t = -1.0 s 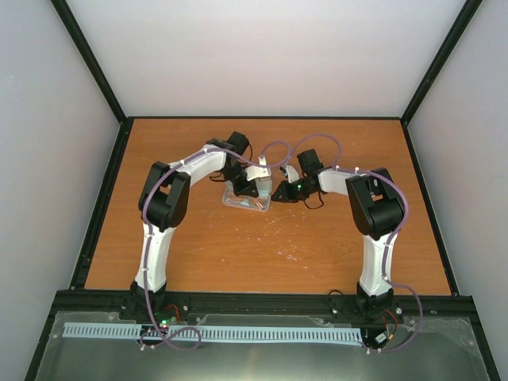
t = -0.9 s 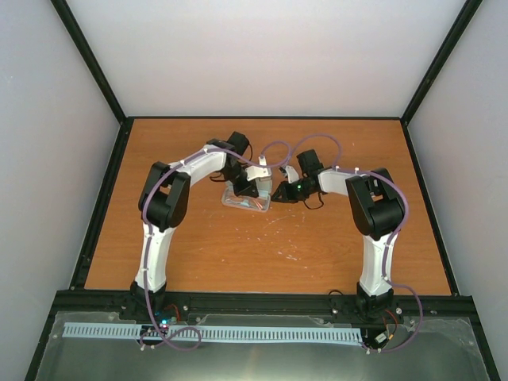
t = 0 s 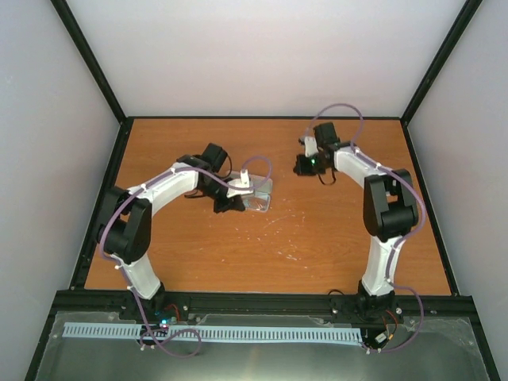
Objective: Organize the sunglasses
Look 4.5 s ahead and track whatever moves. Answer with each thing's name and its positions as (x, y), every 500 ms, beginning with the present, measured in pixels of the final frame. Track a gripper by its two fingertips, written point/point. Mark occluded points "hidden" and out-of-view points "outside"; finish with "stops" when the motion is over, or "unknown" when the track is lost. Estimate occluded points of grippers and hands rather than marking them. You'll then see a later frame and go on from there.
robot's left gripper: (243, 209)/(243, 209) (234, 224)/(234, 224) (234, 207)/(234, 207) (232, 200)/(232, 200) (233, 199)/(233, 199) (234, 199)/(234, 199) (234, 199)/(234, 199) (234, 199)/(234, 199) (234, 197)/(234, 197) (203, 158)/(218, 174)
robot's right gripper: (294, 171)/(295, 171) (263, 178)/(263, 178) (259, 188)/(259, 188) (258, 175)/(259, 175) (263, 177)/(264, 177) (262, 178)/(262, 178) (256, 179)/(257, 178) (247, 185)/(248, 185) (249, 196)/(250, 195) (275, 168)/(289, 168)

